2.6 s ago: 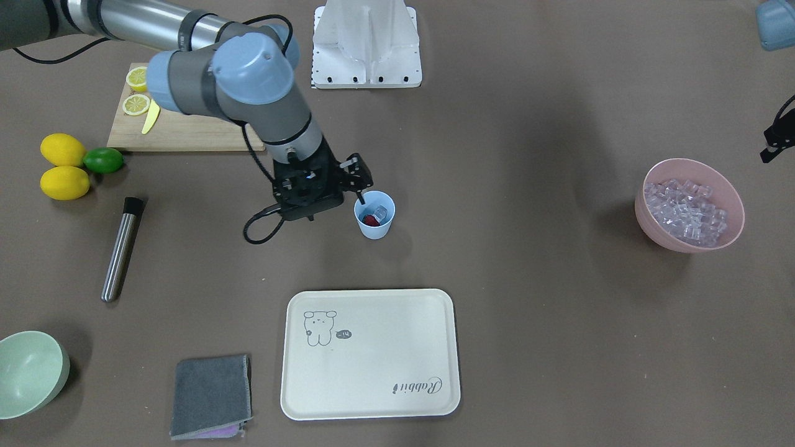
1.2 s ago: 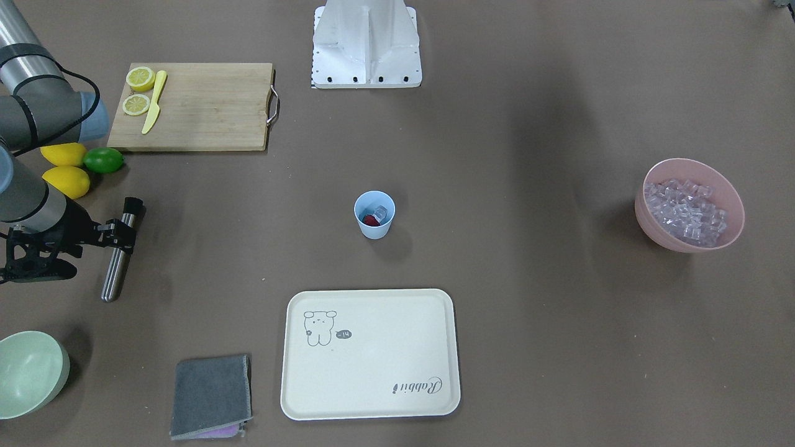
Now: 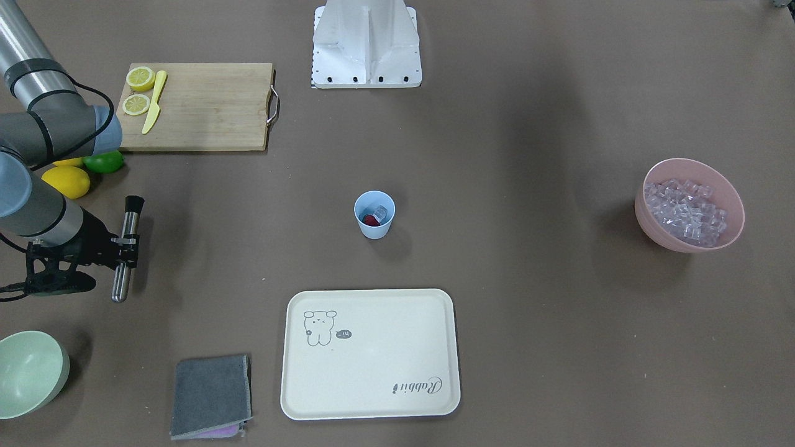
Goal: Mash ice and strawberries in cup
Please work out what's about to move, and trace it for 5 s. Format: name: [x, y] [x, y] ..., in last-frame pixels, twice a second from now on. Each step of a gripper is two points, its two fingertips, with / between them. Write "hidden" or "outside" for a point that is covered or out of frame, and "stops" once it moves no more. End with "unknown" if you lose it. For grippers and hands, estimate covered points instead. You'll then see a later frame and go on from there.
steel muddler with black tip: [127, 248] [164, 213] [229, 190] [296, 167] [353, 151] [359, 162] [365, 172] [369, 180] [372, 186] stops
robot's right gripper: [133, 266]/[117, 268] [170, 231]/[153, 237] [276, 187]/[259, 196] [348, 152]/[333, 162] [362, 154]/[345, 163] [360, 171]/[342, 178] [375, 176]/[358, 183] [384, 183]/[368, 190] [384, 190]/[369, 196] [387, 194]/[372, 201] [387, 198]/[372, 205]

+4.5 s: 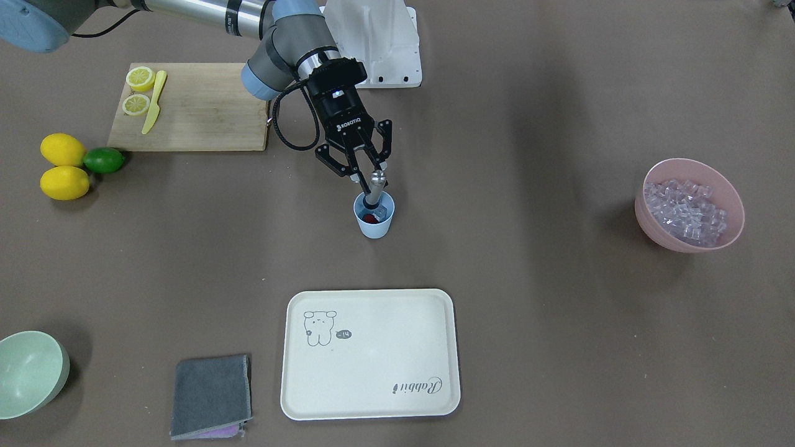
steel muddler with black tip: [375, 192] [377, 187] [379, 183] [379, 187] [380, 194] [376, 201] [318, 215] [260, 228] [203, 242] [163, 250] [123, 258]
robot's right gripper: [387, 194]/[372, 201] [387, 198]/[372, 205] [393, 179]/[377, 187] [392, 192]/[376, 200] [393, 202]/[379, 209] [394, 202]/[380, 209] [398, 187]/[382, 196] [337, 220]/[320, 229] [204, 269]/[185, 275] [135, 274]/[118, 276] [104, 283]/[88, 285]

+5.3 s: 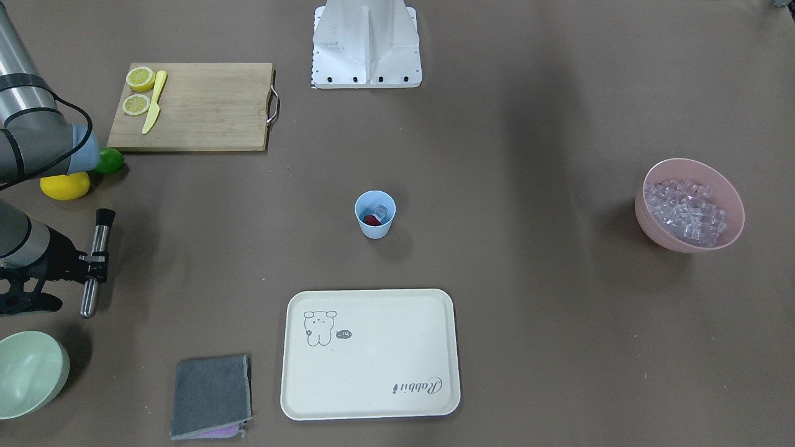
robot's right gripper: [102, 281]/[86, 282] [97, 273]/[82, 274] [78, 270]/[36, 273] outside outside outside outside outside outside outside outside

